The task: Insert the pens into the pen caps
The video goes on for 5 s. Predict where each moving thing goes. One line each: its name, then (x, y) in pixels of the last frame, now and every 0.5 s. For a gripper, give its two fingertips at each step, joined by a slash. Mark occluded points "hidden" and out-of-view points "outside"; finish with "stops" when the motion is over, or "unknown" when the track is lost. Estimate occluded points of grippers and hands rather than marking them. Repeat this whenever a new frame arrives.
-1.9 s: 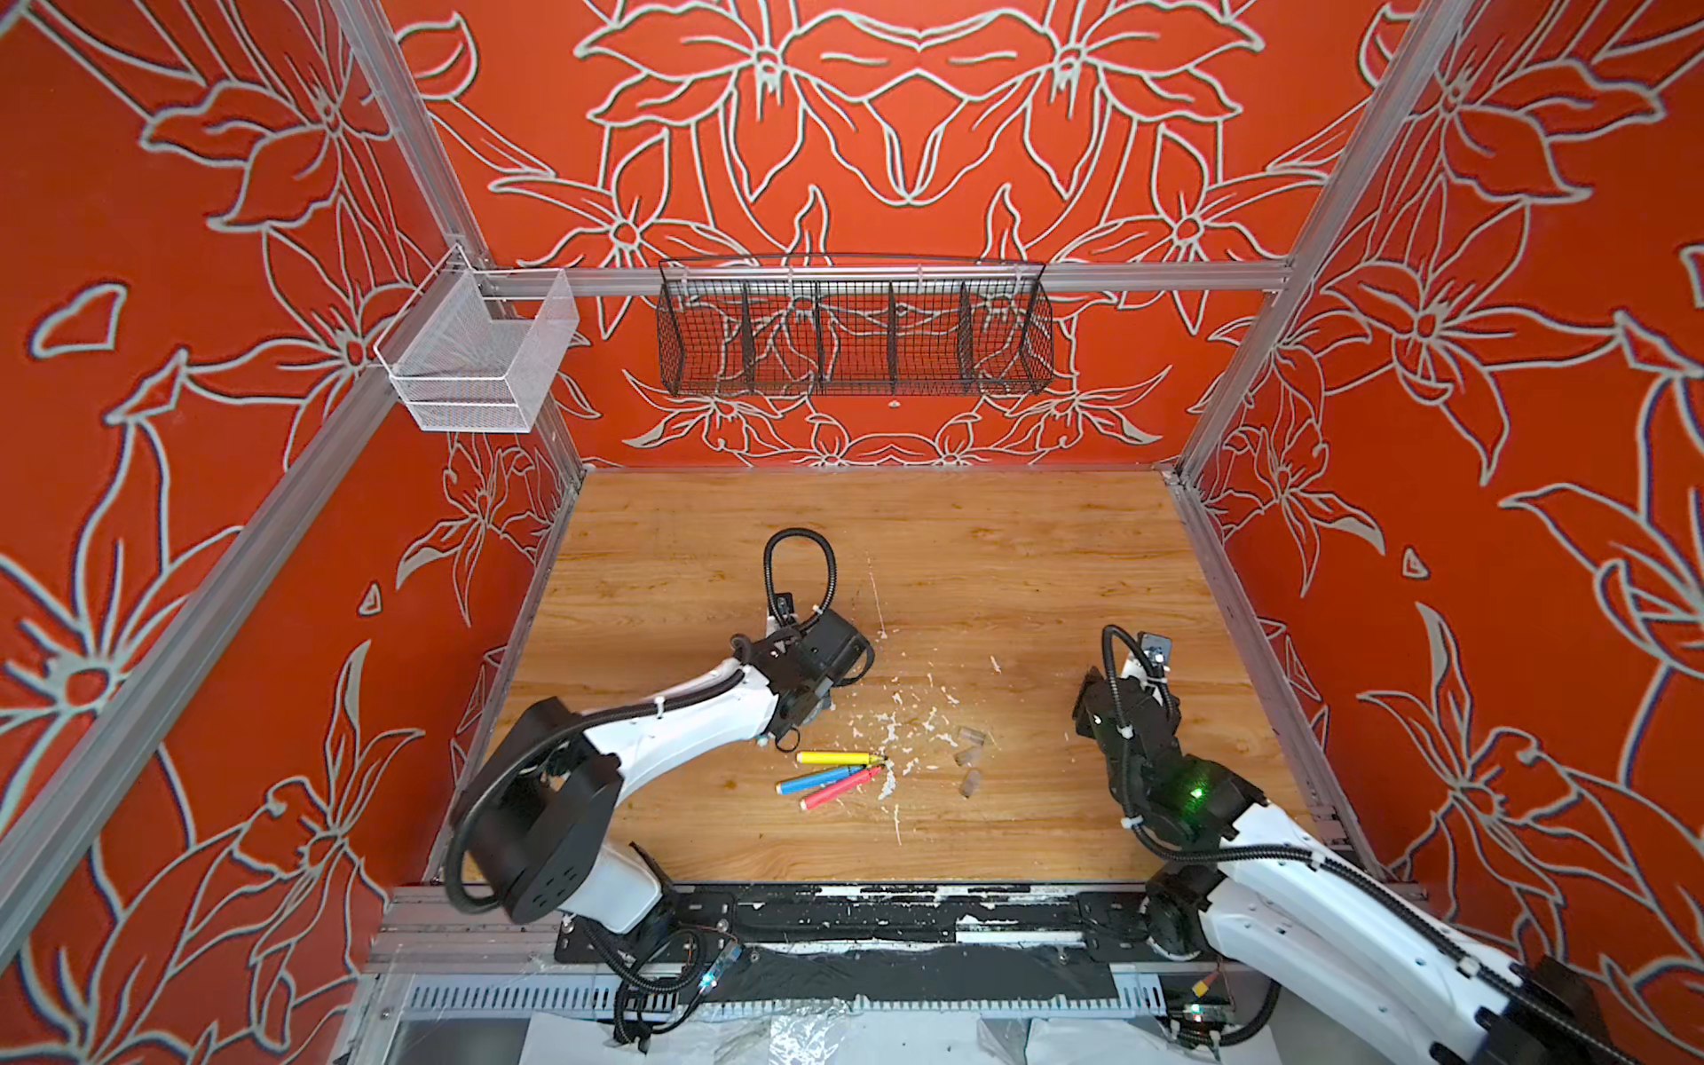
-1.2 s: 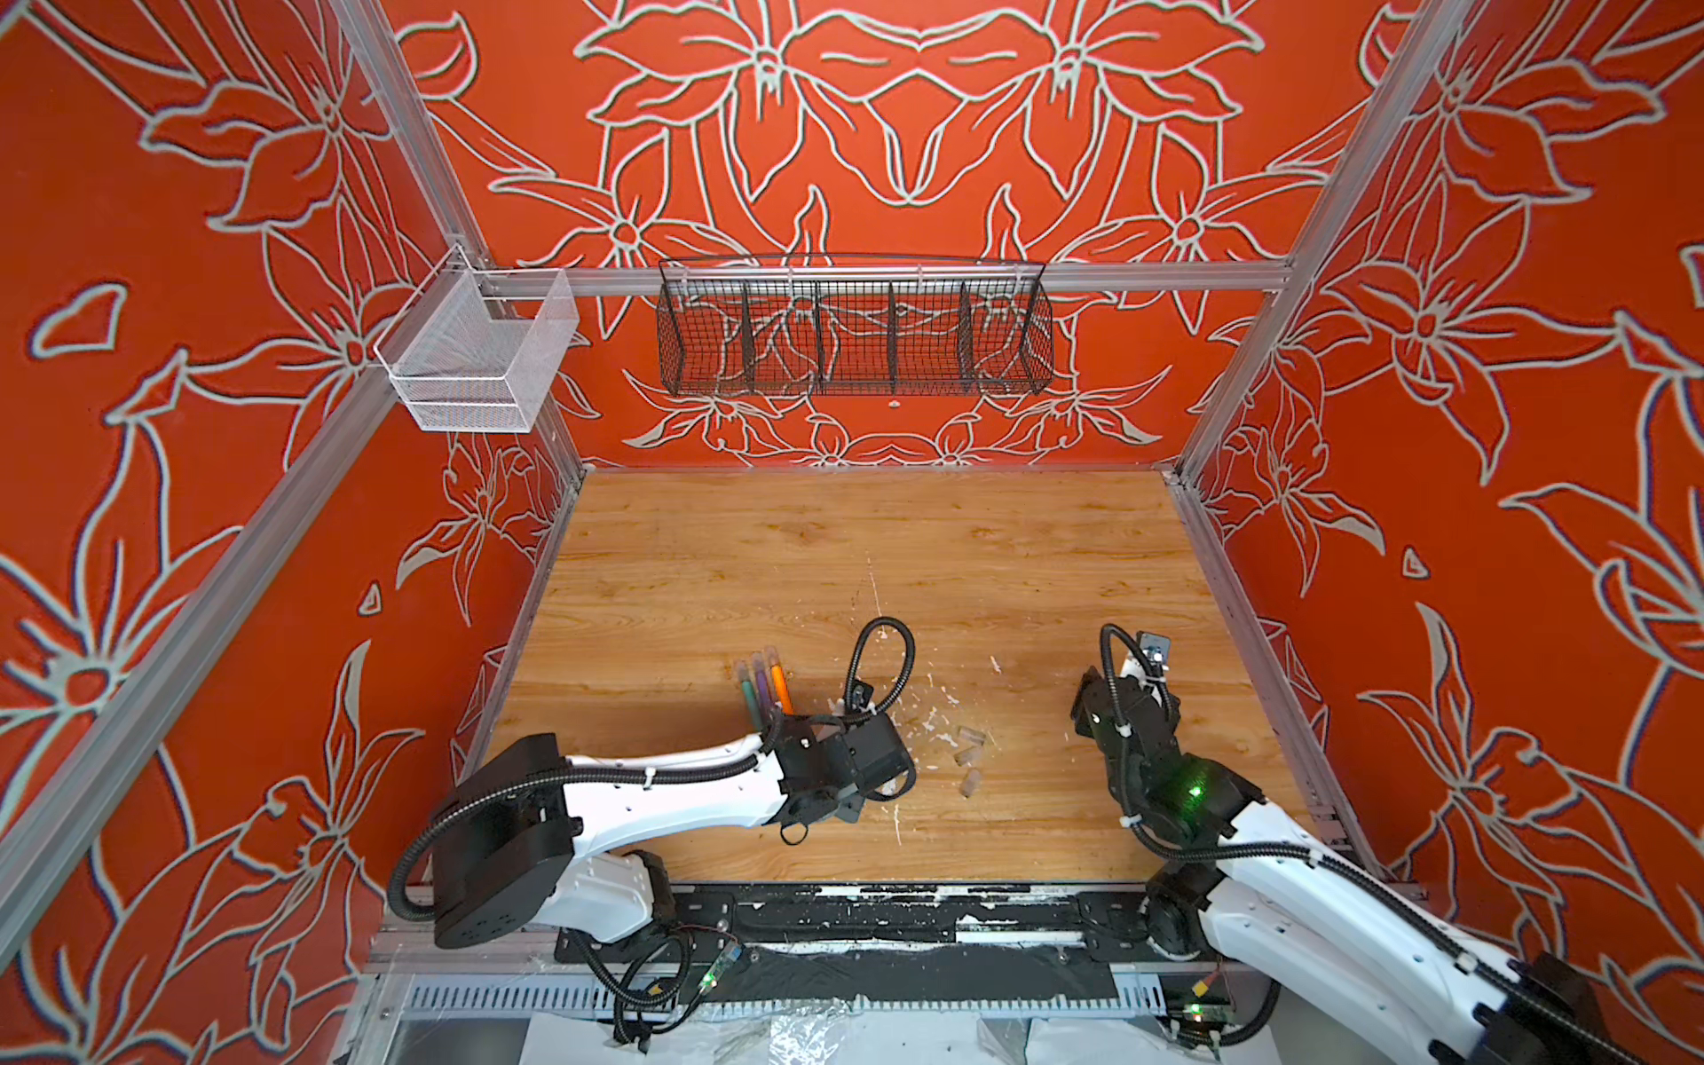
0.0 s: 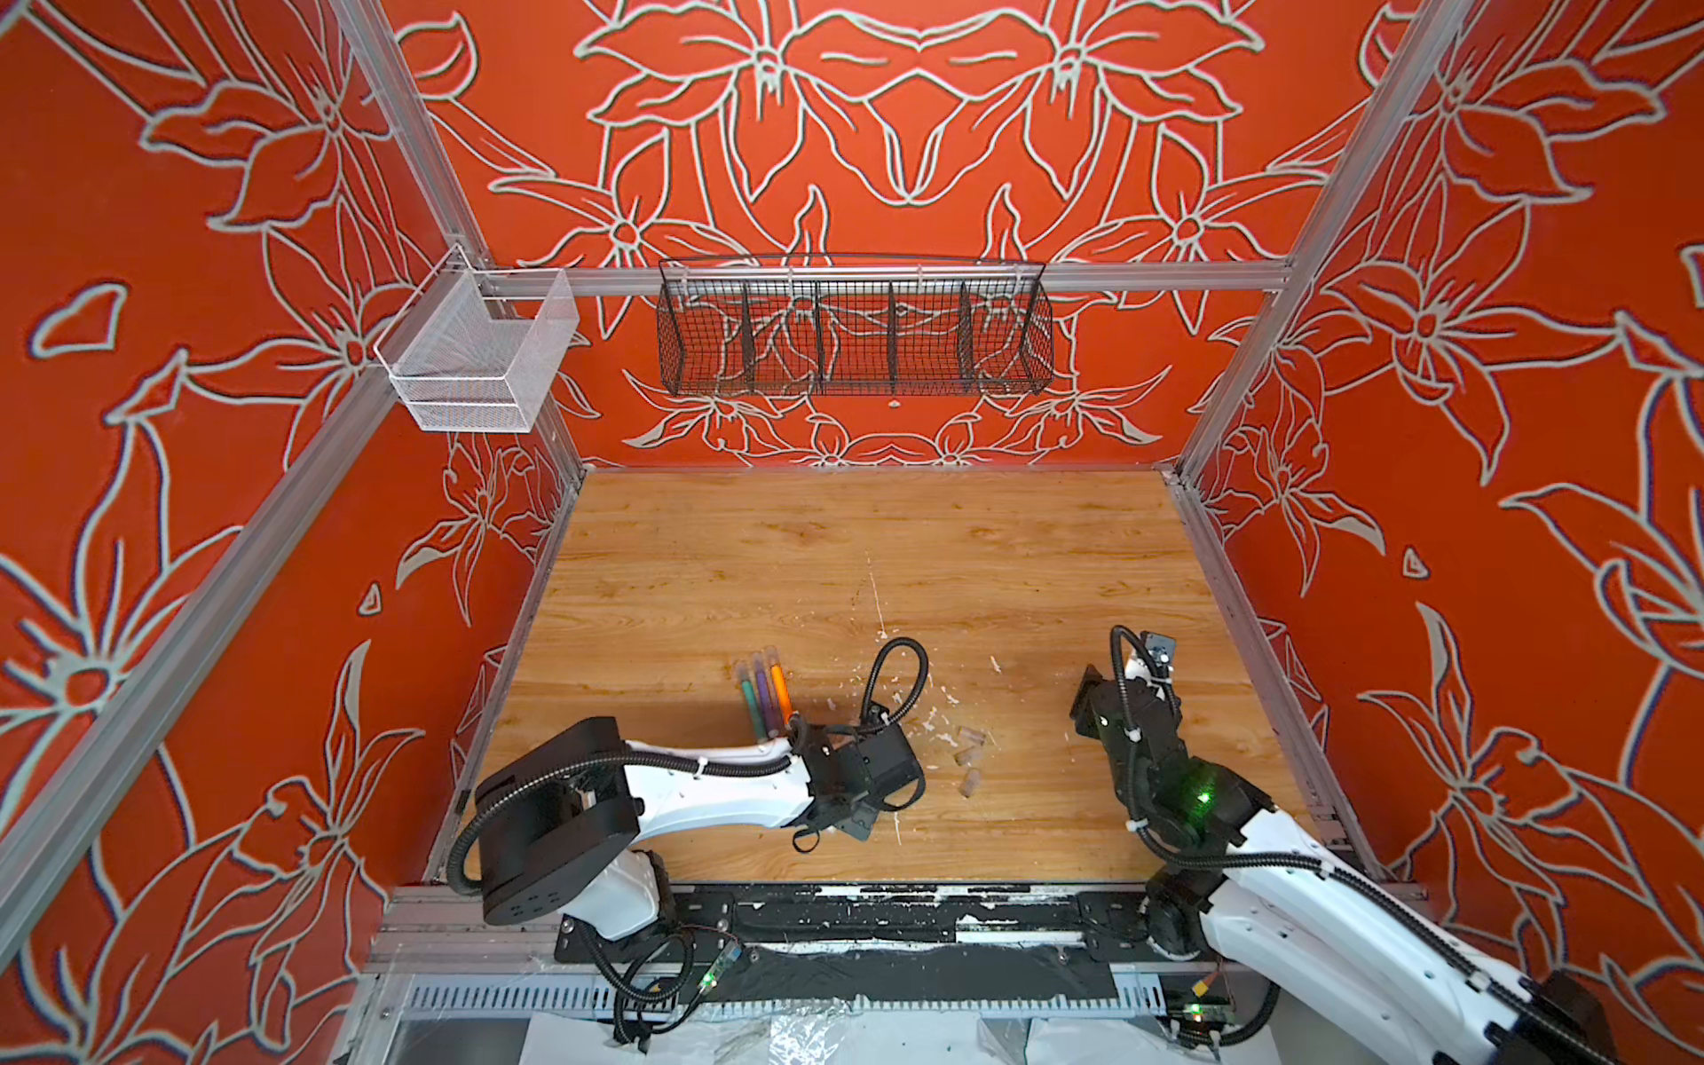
pink pen: hidden hidden hidden hidden (936, 682) (909, 682) (919, 683) (921, 689) (921, 692) (906, 688) (885, 675)
left gripper: (841, 777)/(855, 796) (847, 777)/(857, 793) (850, 777)/(858, 790) (868, 760)/(877, 772) (922, 695)/(936, 700) (896, 695)/(909, 701) (903, 696)/(916, 704) (905, 699)/(916, 707) (905, 700)/(916, 711) (892, 696)/(905, 704) (874, 683)/(890, 689)
right gripper: (1076, 706)/(1089, 668) (1076, 706)/(1089, 668) (1075, 706)/(1088, 668) (1063, 701)/(1075, 667) (1008, 682)/(1019, 674) (932, 702)/(956, 689) (919, 678)/(941, 665) (921, 675)/(940, 662) (921, 674)/(935, 660) (933, 686)/(942, 674) (947, 698)/(956, 689)

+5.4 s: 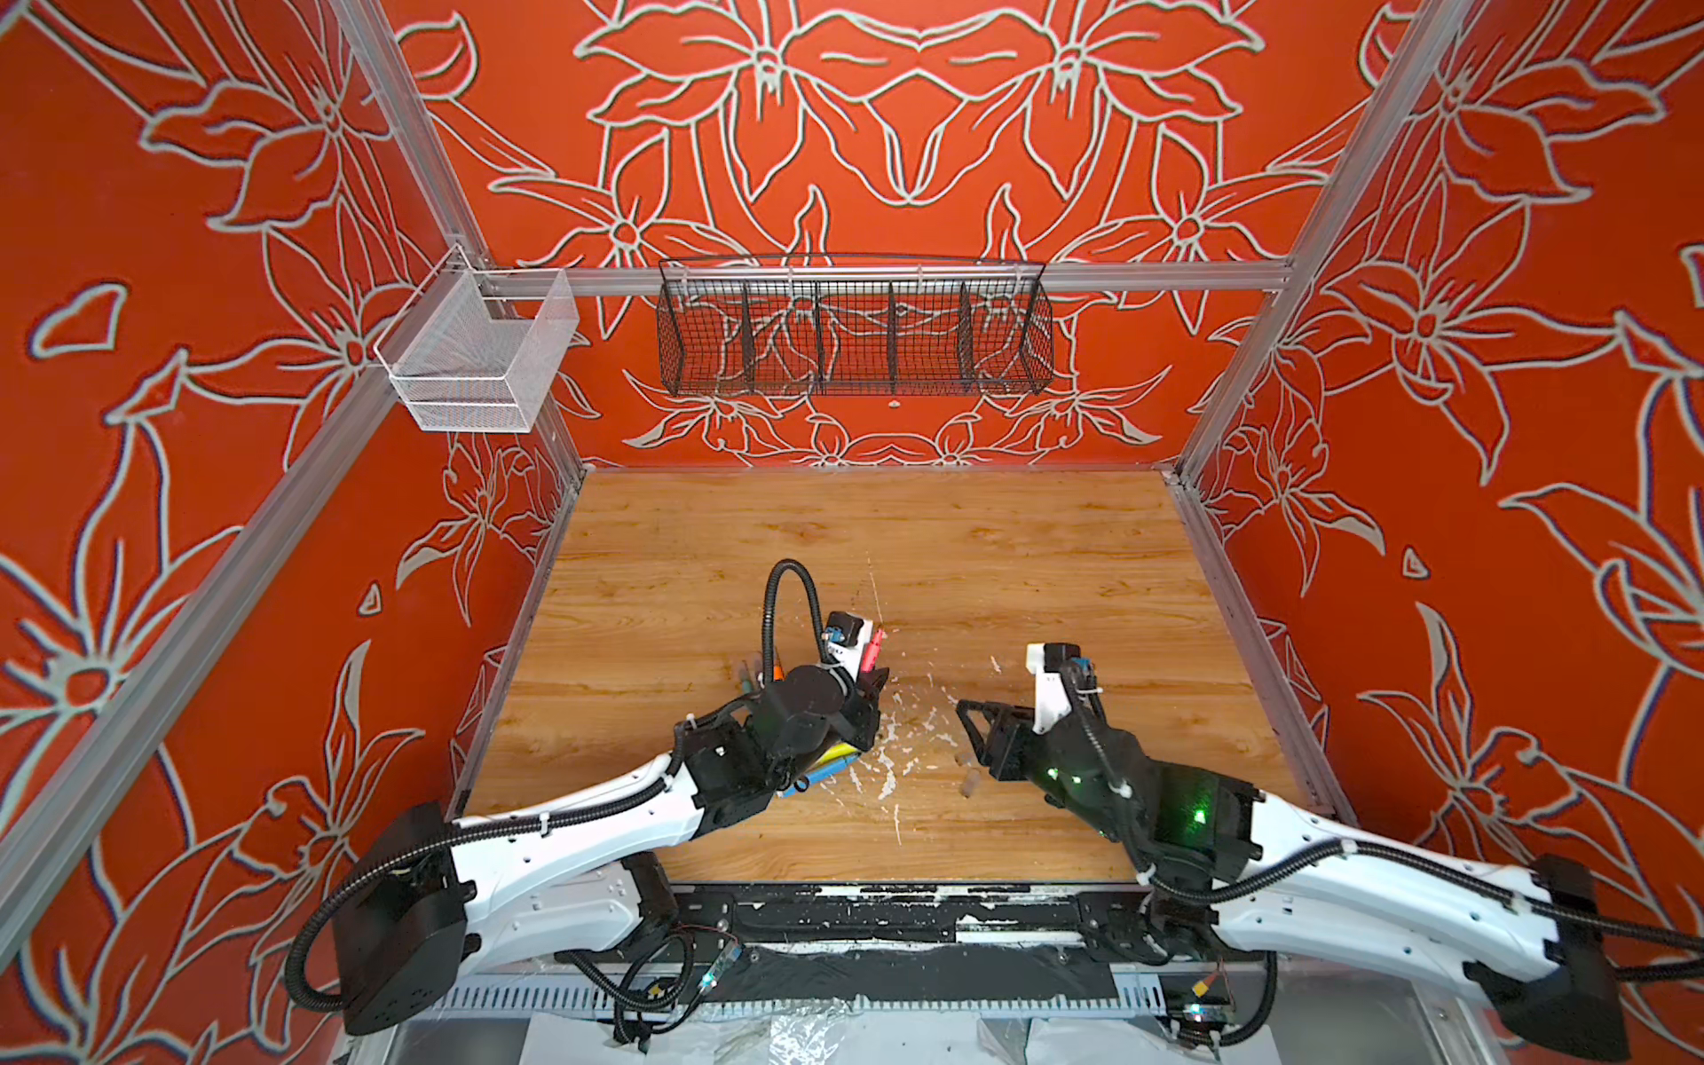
pink pen: (868, 666) (866, 664) (864, 662) (863, 660) (865, 660) (865, 662) (883, 680) (901, 697) stops
clear pen cap: (969, 783) hidden hidden hidden hidden hidden hidden (980, 658) (952, 645) (945, 639) (937, 643)
left gripper: (860, 674)/(879, 676) (858, 672)/(877, 674) (856, 670)/(875, 672) (855, 668)/(873, 671) (857, 668)/(875, 671) (857, 670)/(878, 673) (877, 691)/(901, 696) (896, 705)/(924, 713) stops
right gripper: (958, 708)/(967, 700) (950, 735)/(963, 728) (941, 761)/(959, 755) (934, 783)/(956, 777) (943, 785)/(962, 780) (953, 788)/(968, 780) (971, 776)/(984, 765) (972, 681)/(985, 674) (944, 648)/(957, 640) (940, 642)/(950, 634) (930, 645)/(943, 637)

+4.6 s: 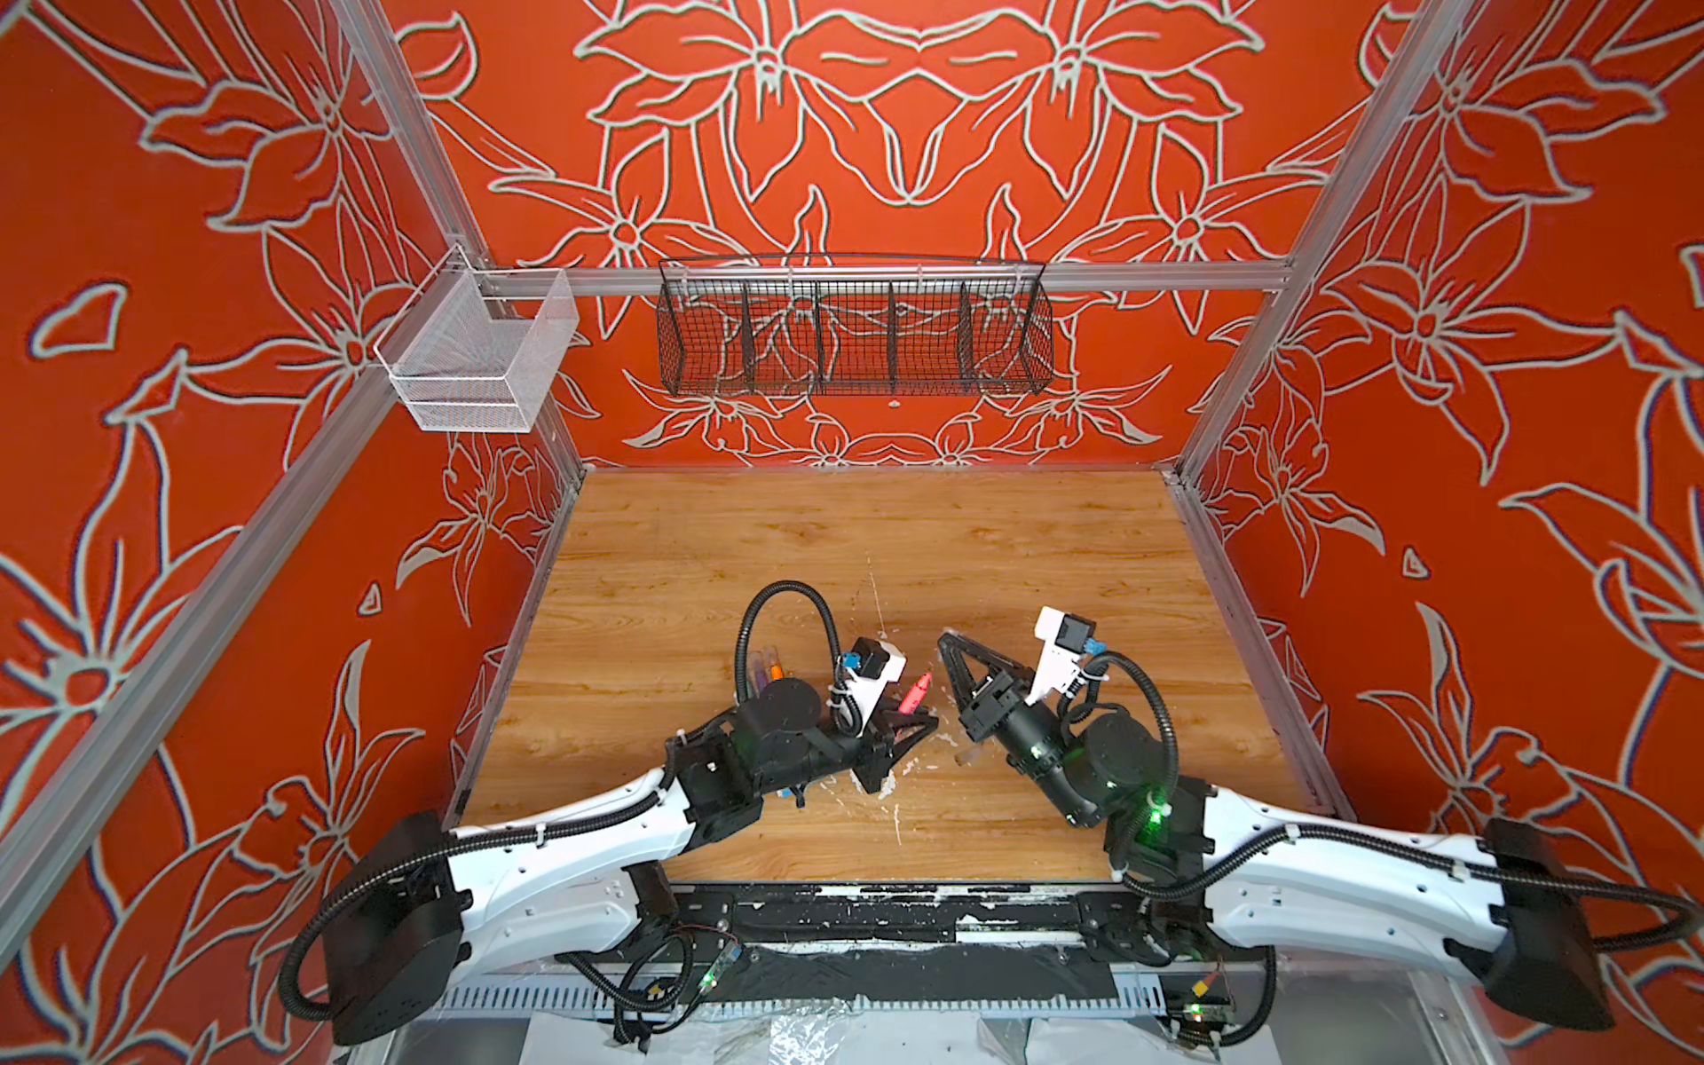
pink pen: (908, 703) (906, 702) (901, 701) (895, 705) (888, 704) (884, 692) (884, 698) (884, 695) (881, 692) (872, 684) (864, 673)
clear pen cap: (945, 639) (935, 644) (924, 653) (915, 665) (906, 670) (900, 658) (900, 663) (900, 660) (896, 658) (884, 650) (877, 639)
left gripper: (903, 711)/(934, 722) (901, 711)/(933, 721) (896, 712)/(927, 721) (888, 715)/(917, 727) (881, 716)/(909, 727) (879, 706)/(911, 711) (879, 706)/(911, 714) (879, 706)/(911, 711) (875, 702)/(906, 707) (864, 691)/(891, 697) (856, 679)/(880, 684)
right gripper: (940, 642)/(950, 634) (928, 646)/(942, 638) (919, 654)/(931, 646) (909, 668)/(920, 660) (912, 678)/(929, 669) (950, 676)/(977, 663) (895, 652)/(924, 642) (887, 642)/(911, 636) (881, 638)/(901, 630) (873, 626)/(889, 618) (869, 613)/(881, 605)

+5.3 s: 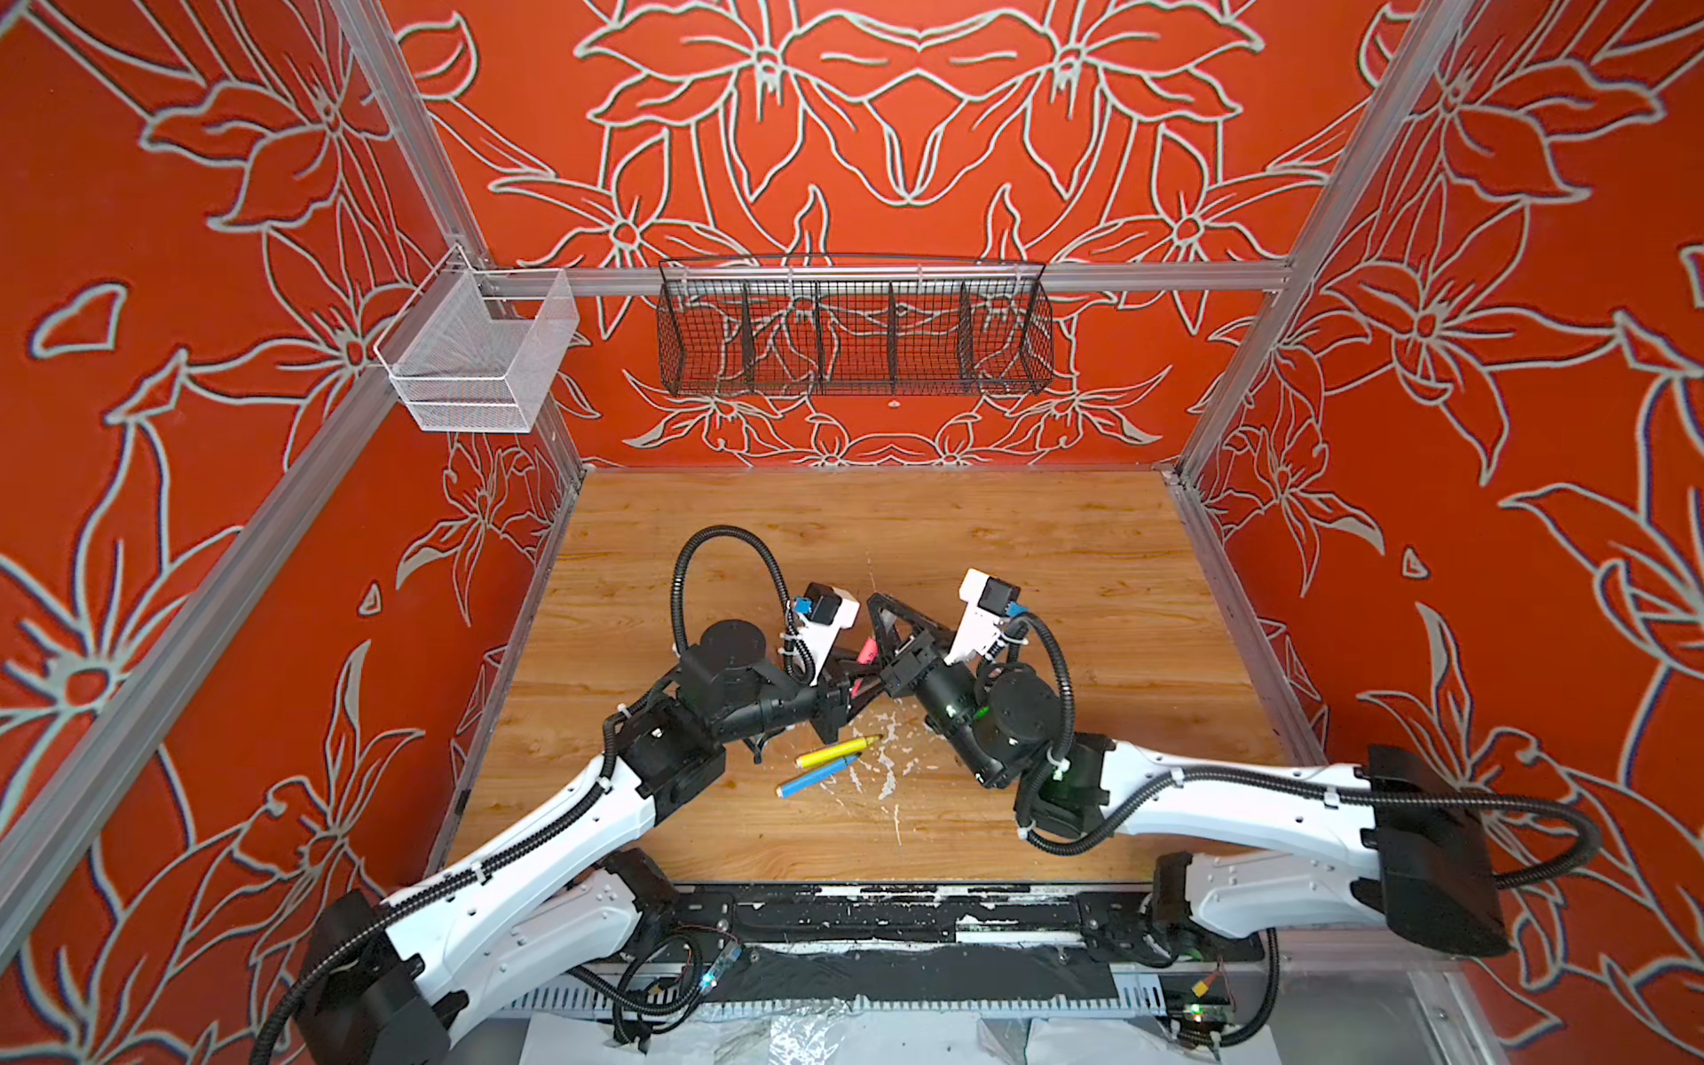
pink pen: (863, 660) (812, 596) hidden hidden hidden hidden (801, 700) hidden (801, 700) stops
clear pen cap: (879, 628) (812, 564) hidden hidden hidden hidden hidden hidden (793, 668) stops
left gripper: (855, 668)/(879, 674) (807, 612)/(839, 612) (797, 668)/(818, 668) (795, 696)/(811, 694) (795, 701)/(813, 698) (794, 702)/(814, 698) (795, 696)/(820, 692) (849, 728)/(877, 732) (843, 763)/(866, 779) (833, 761)/(849, 785) (823, 761)/(836, 783)
right gripper: (871, 604)/(881, 596) (889, 692)/(908, 679) (996, 687)/(1030, 677) (1048, 678)/(1083, 670) (1057, 680)/(1086, 668) (1061, 690)/(1086, 673) (1060, 696)/(1082, 675) (1069, 706)/(1083, 674) stops

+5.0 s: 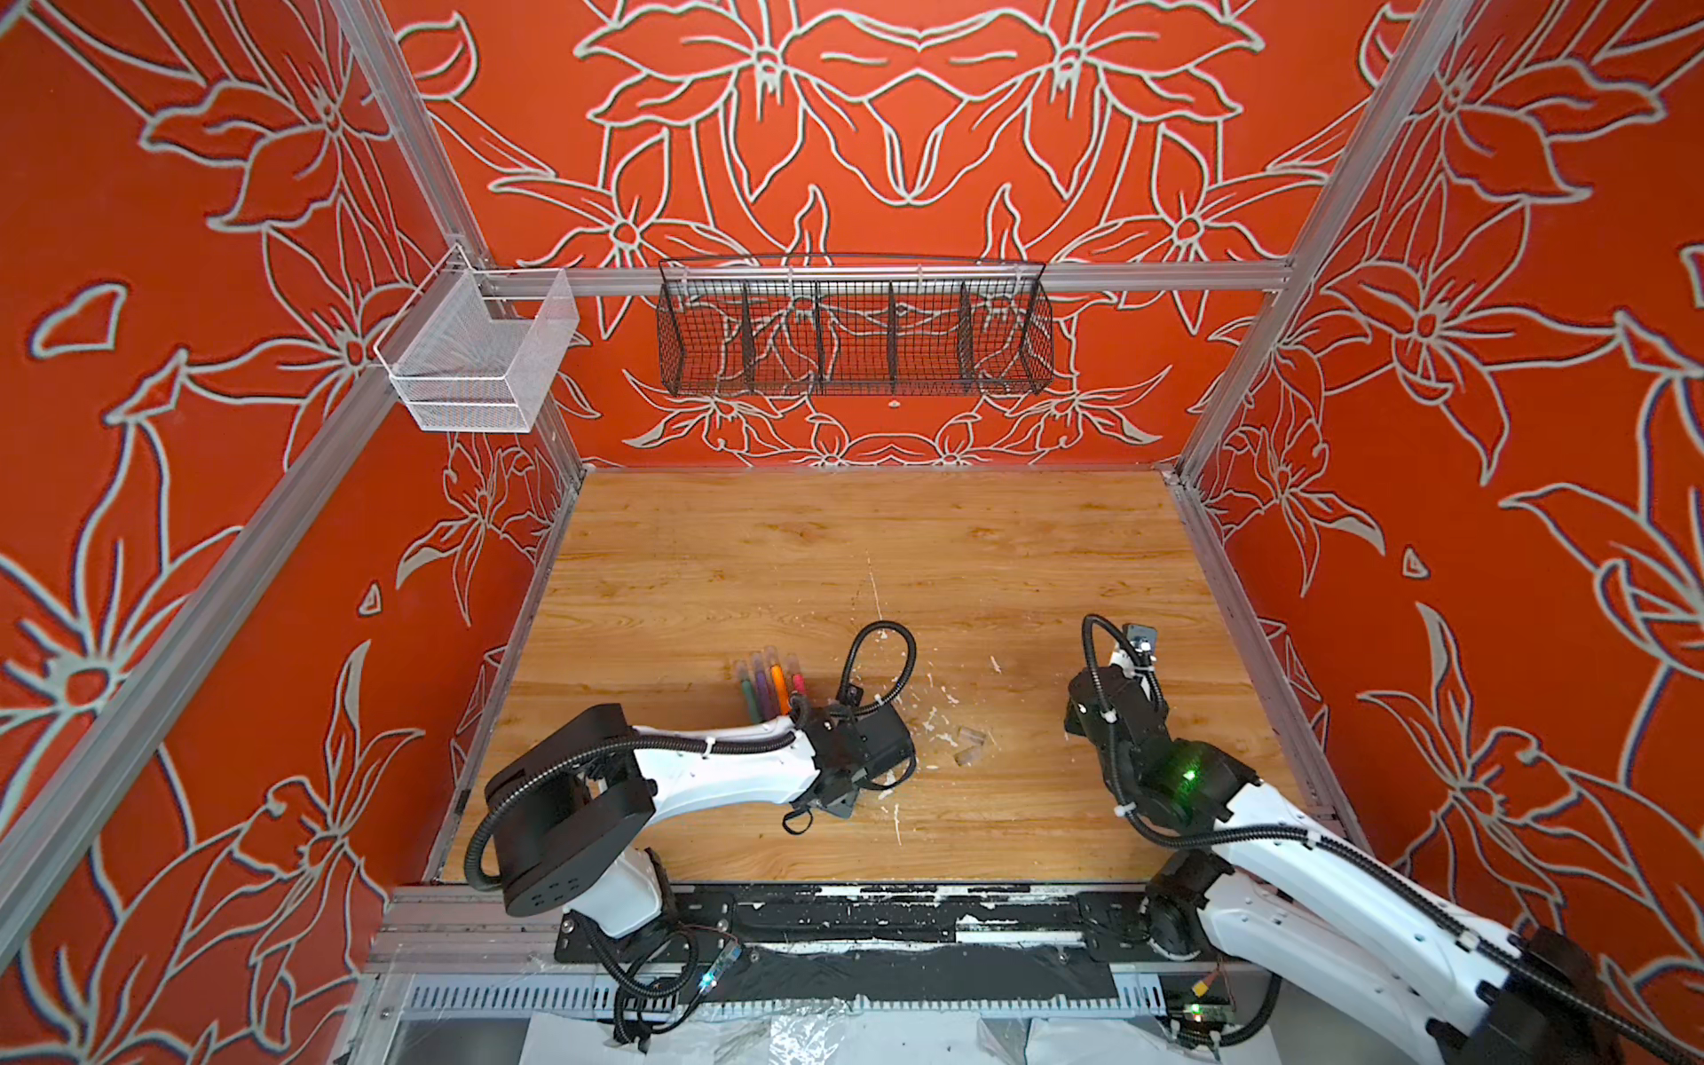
blue pen: hidden hidden hidden hidden hidden (923, 676) (926, 679) (924, 682) (921, 684) (881, 661) (860, 652)
left gripper: (823, 761)/(836, 783) (825, 764)/(834, 778) (836, 767)/(844, 780) (867, 734)/(877, 743) (897, 701)/(910, 706) (911, 689)/(924, 693) (911, 690)/(924, 698) (908, 692)/(921, 703) (905, 695)/(919, 706) (871, 676)/(892, 683) (853, 667)/(879, 671)
right gripper: (1070, 708)/(1084, 674) (1073, 715)/(1084, 676) (1073, 716)/(1084, 676) (1036, 691)/(1047, 663) (999, 665)/(1010, 650) (942, 669)/(958, 659) (924, 671)/(942, 660) (921, 666)/(937, 652) (924, 674)/(937, 660) (952, 676)/(964, 666) (954, 697)/(968, 688)

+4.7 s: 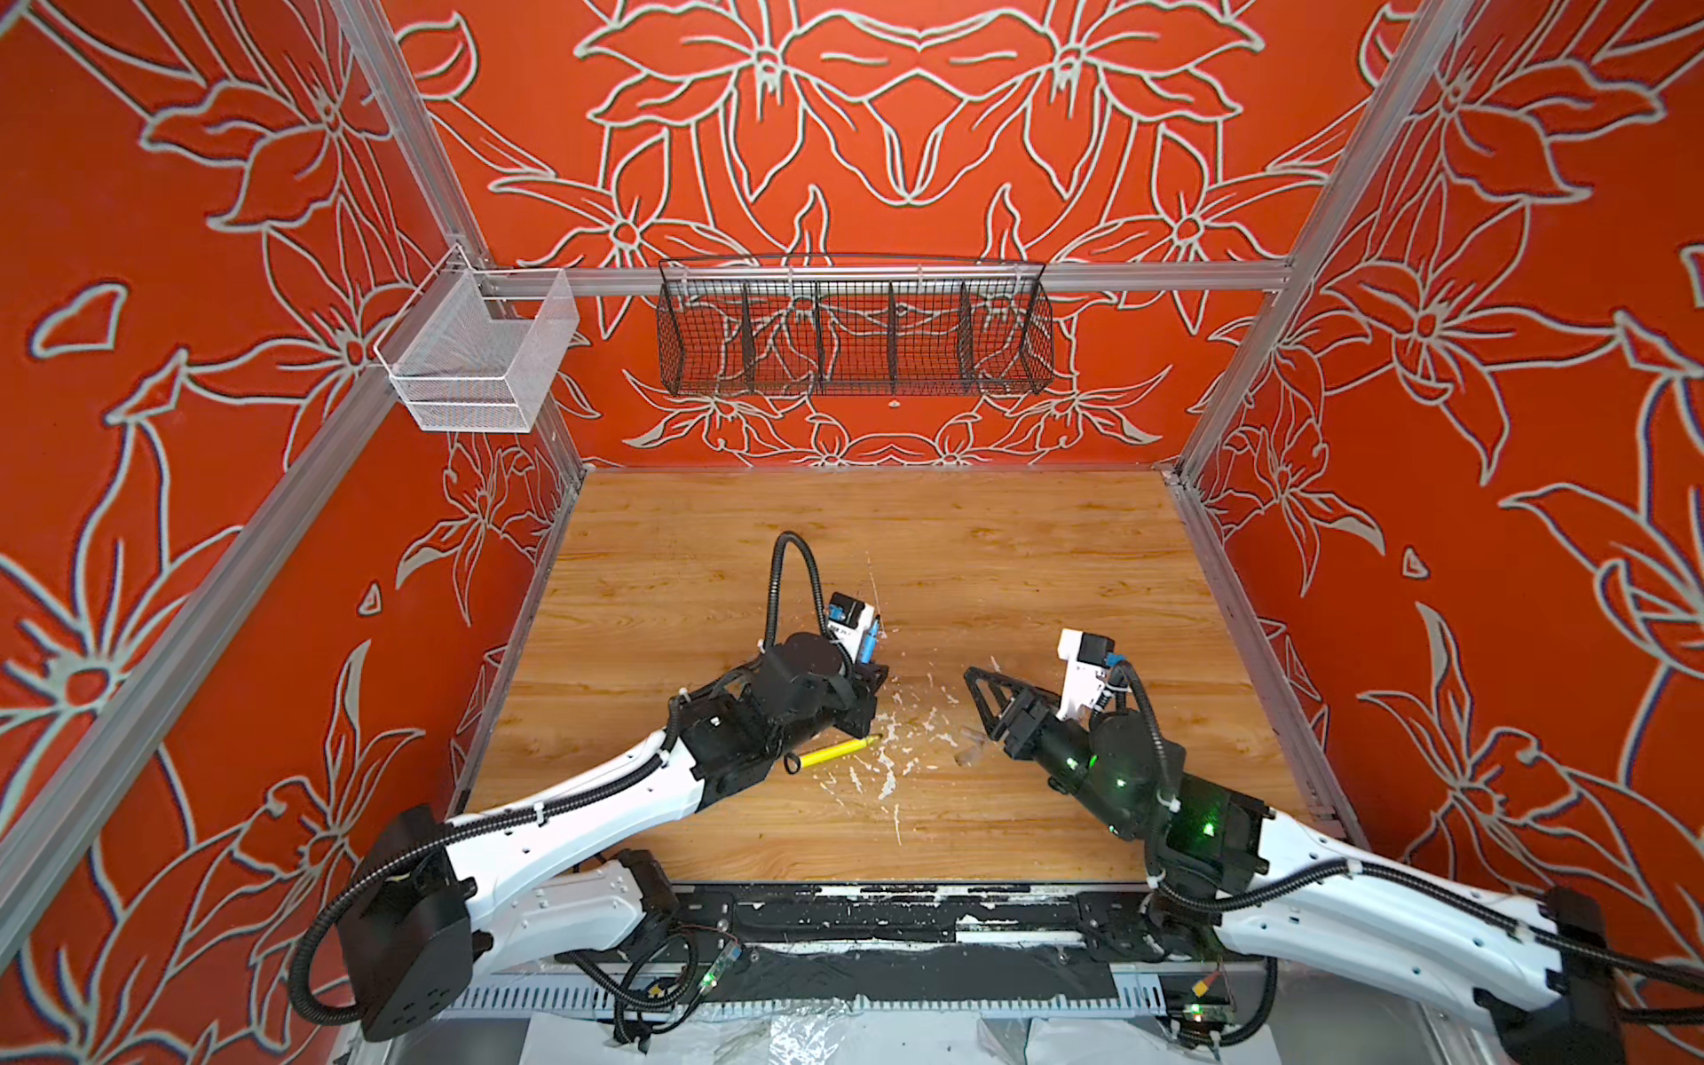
clear pen cap: (969, 753) hidden hidden hidden hidden hidden hidden hidden hidden (907, 625) (892, 612)
right gripper: (964, 676)/(975, 668) (948, 711)/(964, 702) (932, 745)/(953, 735) (930, 750)/(952, 739) (932, 755)/(953, 744) (944, 758)/(962, 748) (949, 756)/(964, 746) (959, 745)/(971, 737) (965, 686)/(976, 678) (901, 625)/(912, 617) (887, 612)/(897, 602)

